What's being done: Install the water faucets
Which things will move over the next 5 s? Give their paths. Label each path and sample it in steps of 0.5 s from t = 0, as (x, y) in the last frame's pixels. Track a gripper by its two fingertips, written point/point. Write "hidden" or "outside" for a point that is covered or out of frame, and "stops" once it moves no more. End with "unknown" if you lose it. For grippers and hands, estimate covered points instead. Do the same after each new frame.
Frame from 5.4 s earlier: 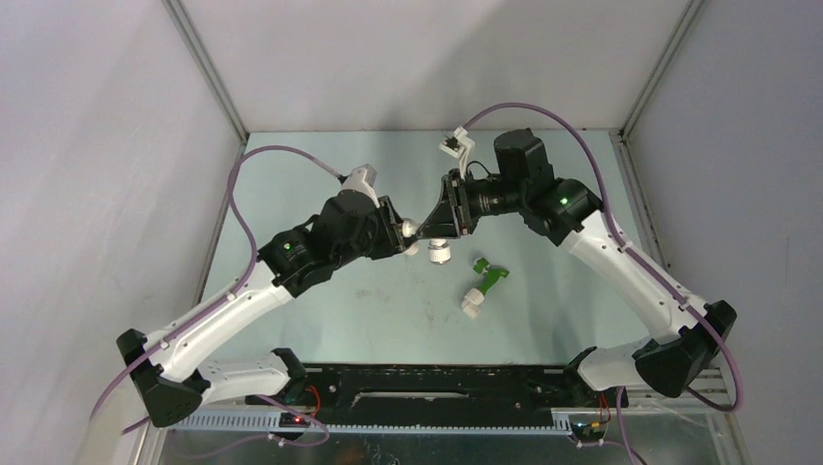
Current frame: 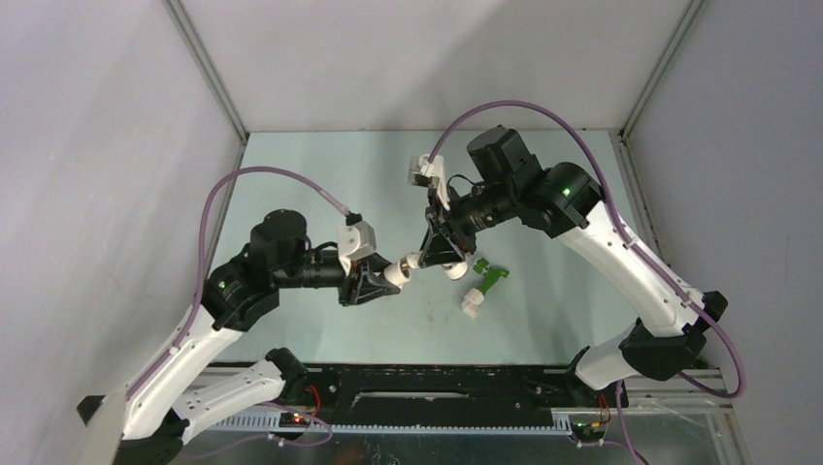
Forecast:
white pipe elbow fitting: (396, 274) (395, 270) (394, 266) (393, 262) (391, 258) (390, 254) (389, 250) (388, 246) (387, 242) (385, 238) (384, 234)
white faucet with brass thread: (438, 263) (438, 261) (437, 258) (436, 255) (435, 253) (434, 250) (433, 248) (432, 245) (431, 242) stops
robot's left gripper: (398, 273)/(401, 287) (395, 267)/(399, 281) (397, 271)/(400, 287) (395, 266)/(398, 281) (392, 257)/(394, 273) (390, 248)/(392, 264) (388, 240)/(392, 256) (389, 236)/(392, 253) (386, 235)/(389, 251) (383, 227)/(387, 243) (382, 223)/(386, 239)
robot's right gripper: (419, 262)/(420, 254) (418, 264)/(418, 256) (420, 269)/(420, 261) (419, 264)/(420, 258) (417, 256)/(417, 251) (415, 248)/(416, 245) (415, 240)/(416, 240) (416, 239)/(417, 240) (413, 237)/(415, 240) (410, 229)/(412, 233) (409, 227)/(411, 231)

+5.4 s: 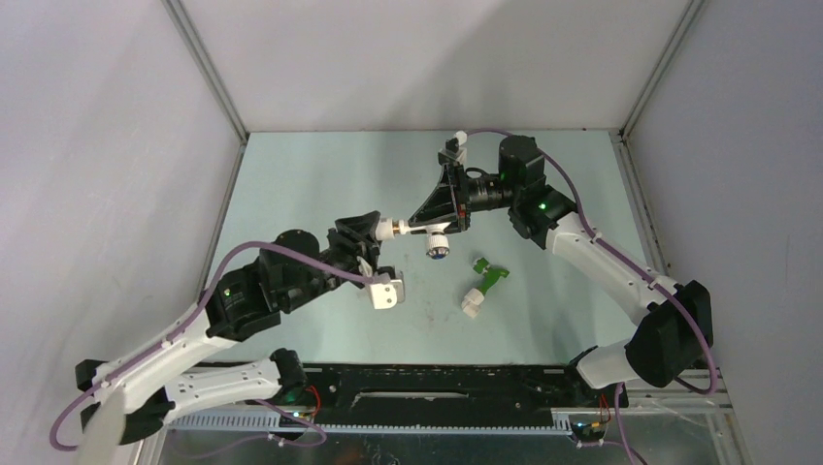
white pipe elbow fitting: (383, 231) (385, 236) (386, 241) (388, 247) (389, 252) (391, 257) (393, 262) (394, 267) (396, 272) (397, 277) (399, 283)
white faucet with brass thread: (428, 235) (429, 240) (430, 244) (431, 249) (433, 254) (434, 258) (435, 263) (436, 268) (437, 272) (438, 277) (439, 282)
robot's left gripper: (381, 218)/(383, 233) (381, 210)/(382, 222) (380, 208)/(381, 219) (379, 208)/(380, 218) (387, 225)/(392, 239) (381, 238)/(388, 254) (398, 283)/(399, 300) (401, 302)/(399, 320) (403, 298)/(401, 316) (406, 291)/(404, 309) (406, 287)/(405, 305)
robot's right gripper: (408, 224)/(410, 229) (409, 218)/(410, 223) (410, 217)/(411, 222) (411, 217)/(412, 221) (421, 226)/(422, 230) (430, 242)/(431, 243) (437, 271)/(437, 261) (435, 305)/(434, 292) (431, 299)/(431, 288) (428, 302)/(427, 291) (426, 293)/(426, 282)

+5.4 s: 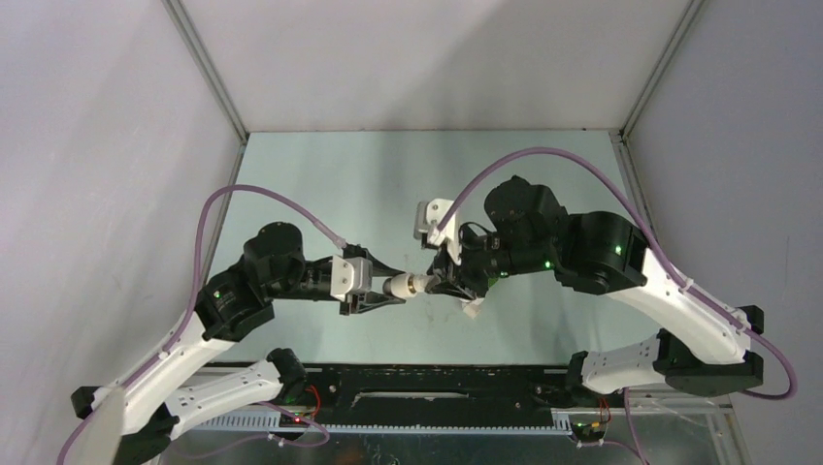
white pipe elbow fitting: (400, 286) (400, 283) (401, 280) (401, 277) (401, 273) (401, 270) (402, 267) (402, 263) (402, 260) (398, 259) (386, 262)
white faucet with brass thread: (440, 285) (440, 284) (440, 284) (441, 283) (441, 282) (441, 281) (442, 281) (442, 280) (442, 279) (449, 274) (456, 263)
robot's left gripper: (406, 281)/(406, 298) (407, 276)/(407, 293) (411, 267)/(412, 284) (407, 268)/(408, 286) (408, 270)/(407, 287) (409, 264)/(408, 282) (411, 254)/(412, 271) (406, 254)/(407, 270) (403, 262)/(403, 278) (408, 246)/(409, 263) (392, 256)/(394, 272)
robot's right gripper: (426, 284)/(427, 274) (425, 278)/(428, 269) (433, 273)/(435, 264) (429, 278)/(430, 268) (427, 281)/(427, 270) (425, 274)/(426, 263) (421, 260)/(423, 251) (420, 258)/(422, 250) (424, 268)/(426, 259) (428, 272)/(430, 264) (440, 261)/(441, 252)

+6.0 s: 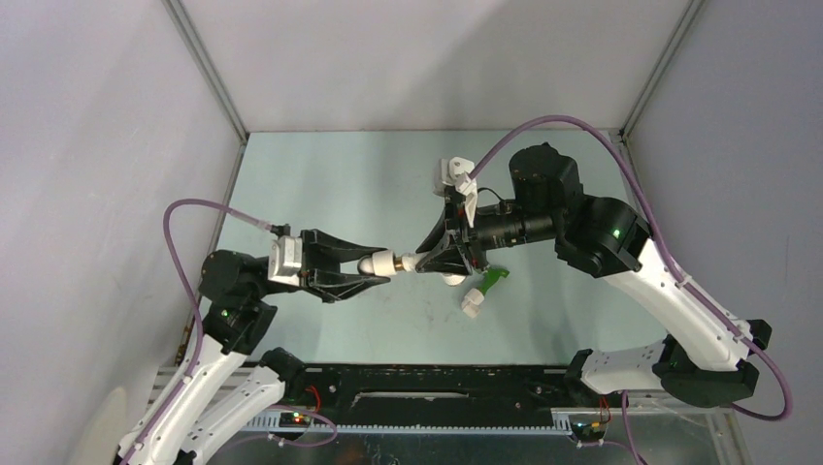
white pipe elbow fitting: (378, 263) (378, 262) (378, 260) (380, 254) (383, 245) (385, 242) (387, 245) (391, 244) (389, 242) (389, 239) (389, 235)
white faucet with brass thread: (435, 267) (434, 265) (434, 263) (435, 257) (438, 251) (439, 248) (441, 249) (445, 249) (443, 247) (444, 244) (443, 239)
robot's left gripper: (389, 255)/(390, 273) (389, 255)/(390, 273) (388, 251)/(390, 269) (392, 247)/(393, 264) (394, 237)/(396, 254) (394, 232)/(397, 250) (396, 234)/(398, 252) (400, 237)/(401, 255) (400, 236)/(401, 253) (401, 231)/(402, 249) (400, 227)/(401, 245)
robot's right gripper: (415, 264)/(416, 254) (413, 261)/(413, 251) (411, 258)/(412, 249) (414, 253)/(415, 244) (416, 244)/(417, 237) (418, 240)/(418, 234) (420, 242)/(420, 236) (425, 244)/(425, 237) (422, 241)/(422, 236) (423, 235)/(423, 234) (421, 229)/(421, 230)

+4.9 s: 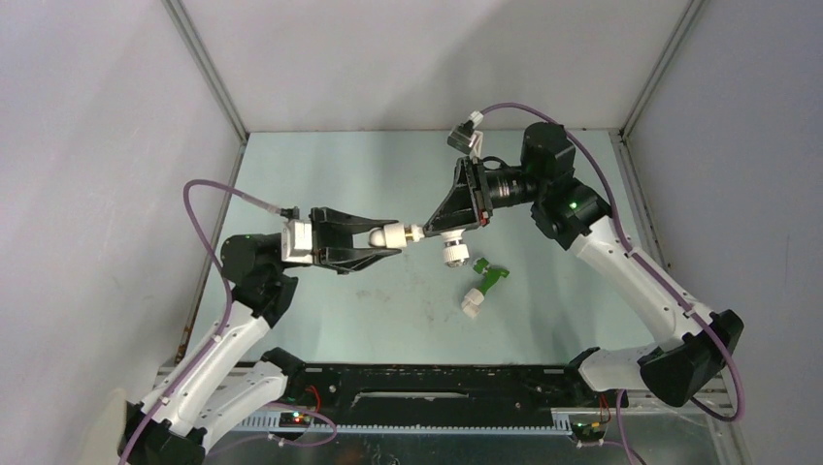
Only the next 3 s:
white pipe elbow fitting: (388, 236) (392, 232) (395, 241) (388, 255) (384, 267) stops
white faucet with brass thread: (444, 240) (444, 234) (449, 234) (448, 251) (444, 263) (438, 264) (433, 265)
robot's left gripper: (400, 228)/(402, 246) (405, 221)/(406, 239) (401, 236)/(402, 254) (390, 254)/(391, 272) (393, 260)/(393, 277) stops
robot's right gripper: (422, 230)/(421, 232) (420, 222)/(420, 225) (429, 217)/(430, 216) (426, 254)/(427, 247) (424, 258)/(424, 250) (411, 259)/(411, 250) (410, 261)/(411, 252)

